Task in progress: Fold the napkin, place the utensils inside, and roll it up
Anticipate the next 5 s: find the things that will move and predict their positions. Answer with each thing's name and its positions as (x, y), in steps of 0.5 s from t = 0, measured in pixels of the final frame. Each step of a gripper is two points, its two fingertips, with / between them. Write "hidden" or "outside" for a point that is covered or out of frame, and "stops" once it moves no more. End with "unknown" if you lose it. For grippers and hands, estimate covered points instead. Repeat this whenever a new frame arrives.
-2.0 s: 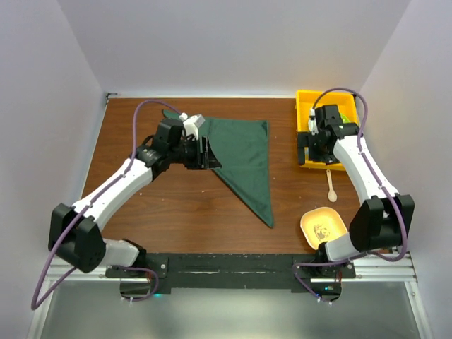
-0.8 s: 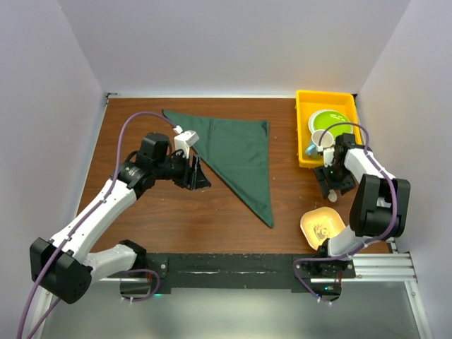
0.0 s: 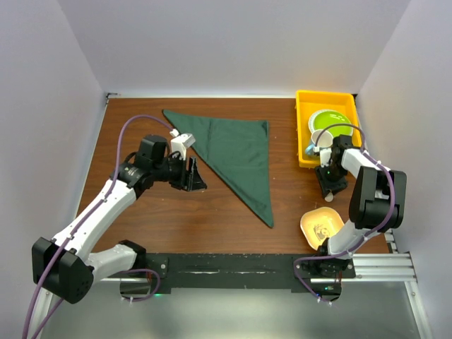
small wooden spoon: (329, 186) (331, 184) (325, 181) (319, 177) hidden hidden hidden hidden (220, 163) (218, 160) (217, 159)
robot's left gripper: (198, 183)/(206, 186) (197, 184)/(205, 187) (197, 186)/(205, 189) (198, 180)/(206, 182) (197, 181)/(205, 179) (207, 190)/(213, 187) (212, 188)/(216, 186) (174, 175)/(187, 169) (158, 178)/(174, 172) stops
robot's right gripper: (324, 196)/(332, 194) (327, 193)/(335, 191) (336, 194)/(344, 191) (319, 189)/(326, 184) (247, 197)/(246, 187) (234, 203)/(231, 194) (231, 202)/(228, 193) (232, 201)/(232, 192) (221, 176)/(224, 169) (220, 171)/(223, 164) (218, 168)/(221, 162)

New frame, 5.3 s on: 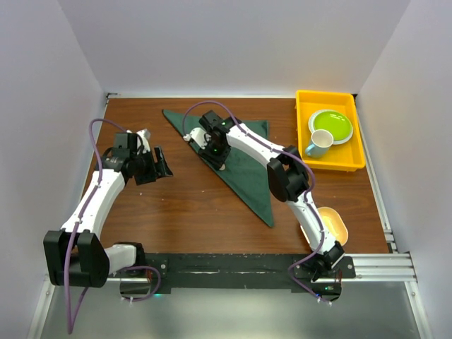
robot's left gripper: (156, 179)/(171, 174) (155, 181)/(171, 176) (156, 181)/(171, 176) (156, 182)/(172, 177) (156, 182)/(172, 177) (158, 185)/(173, 180) (165, 182)/(178, 175) (165, 126)/(173, 118) (158, 117)/(162, 110) (162, 112)/(165, 107) (170, 106)/(170, 106)
robot's right gripper: (217, 168)/(220, 162) (216, 170)/(219, 164) (215, 169)/(218, 163) (215, 168)/(218, 162) (213, 167)/(217, 161) (211, 171)/(219, 155) (219, 164)/(239, 148) (248, 170)/(270, 163) (258, 149)/(280, 149) (256, 144)/(278, 145) (264, 162)/(286, 161)

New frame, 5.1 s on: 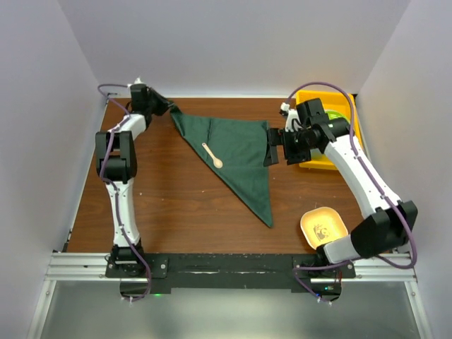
robot's left gripper: (174, 103)/(174, 103) (219, 129)/(219, 129) (233, 153)/(233, 153) (232, 159)/(232, 159) (226, 166)/(230, 164) (201, 136)/(204, 134) (197, 148)/(200, 145) (194, 150)/(197, 147) (194, 147)/(194, 147) (189, 150)/(194, 146) (201, 142)/(201, 141)
robot's right gripper: (265, 164)/(287, 163) (265, 172)/(285, 170) (263, 181)/(284, 178) (264, 185)/(284, 181) (264, 185)/(284, 182) (257, 183)/(277, 182) (239, 165)/(256, 169) (238, 165)/(255, 169) (238, 163)/(255, 168) (230, 164)/(241, 168) (217, 166)/(220, 167)

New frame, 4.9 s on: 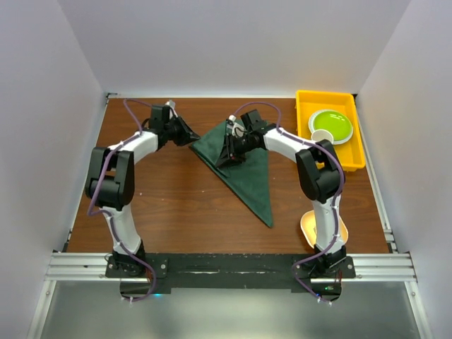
robot's left gripper: (199, 138)/(199, 138) (202, 149)/(202, 149) (204, 144)/(206, 143) (217, 154)/(218, 154) (220, 156)/(225, 156) (219, 178)/(224, 178) (214, 178)/(219, 178) (214, 179)/(219, 180) (213, 181)/(217, 181) (210, 180)/(215, 181) (208, 179)/(212, 180)
robot's right gripper: (217, 166)/(219, 167) (222, 175)/(224, 176) (220, 163)/(225, 166) (218, 120)/(224, 123) (246, 160)/(267, 165) (268, 208)/(283, 217) (275, 217)/(285, 231) (269, 220)/(277, 234) (270, 217)/(275, 231) stops

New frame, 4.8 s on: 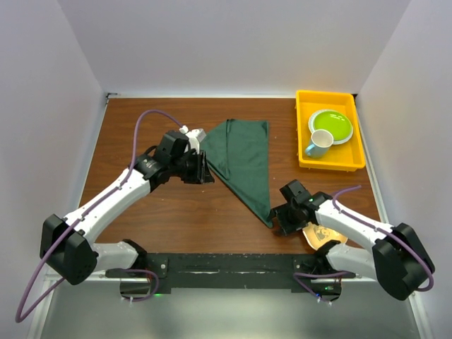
dark green cloth napkin: (242, 160) (242, 160) (242, 160) (238, 156) (235, 151) stops
robot's left gripper: (208, 180)/(213, 180) (207, 178)/(211, 179) (203, 176)/(208, 176) (196, 175)/(201, 175) (184, 178)/(189, 177) (180, 180)/(185, 179) (180, 180)/(185, 179) (179, 180)/(184, 178) (178, 179)/(183, 178) (178, 179)/(184, 178) (195, 175)/(199, 173)
robot's right gripper: (269, 220)/(273, 231) (268, 221)/(271, 227) (268, 216)/(268, 216) (246, 179)/(247, 179) (217, 152)/(217, 152) (205, 143)/(205, 143) (202, 149)/(202, 149) (198, 151)/(198, 151) (197, 151)/(197, 151) (193, 149)/(198, 149) (220, 140)/(235, 142)

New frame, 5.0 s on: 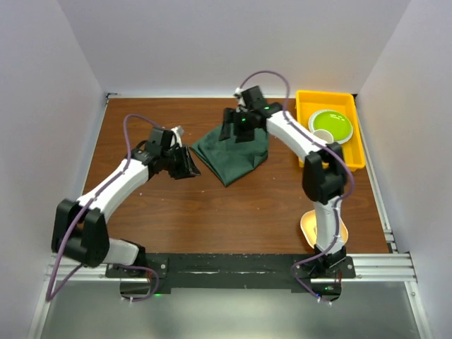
robot's left gripper: (195, 175)/(199, 173) (205, 146)/(212, 143) (194, 149)/(202, 146) (196, 149)/(201, 147) (199, 148)/(200, 148) (198, 149)/(198, 149) (199, 149)/(199, 149) (196, 149)/(196, 149) (194, 149)/(198, 148) (201, 140)/(203, 140) (199, 150)/(200, 149)
robot's right gripper: (220, 140)/(236, 142) (241, 145)/(255, 148) (246, 144)/(261, 148) (247, 144)/(262, 148) (249, 149)/(259, 152) (247, 147)/(257, 150) (249, 148)/(261, 151) (253, 153)/(261, 156) (250, 141)/(260, 143) (249, 145)/(260, 148) (251, 154)/(261, 157)

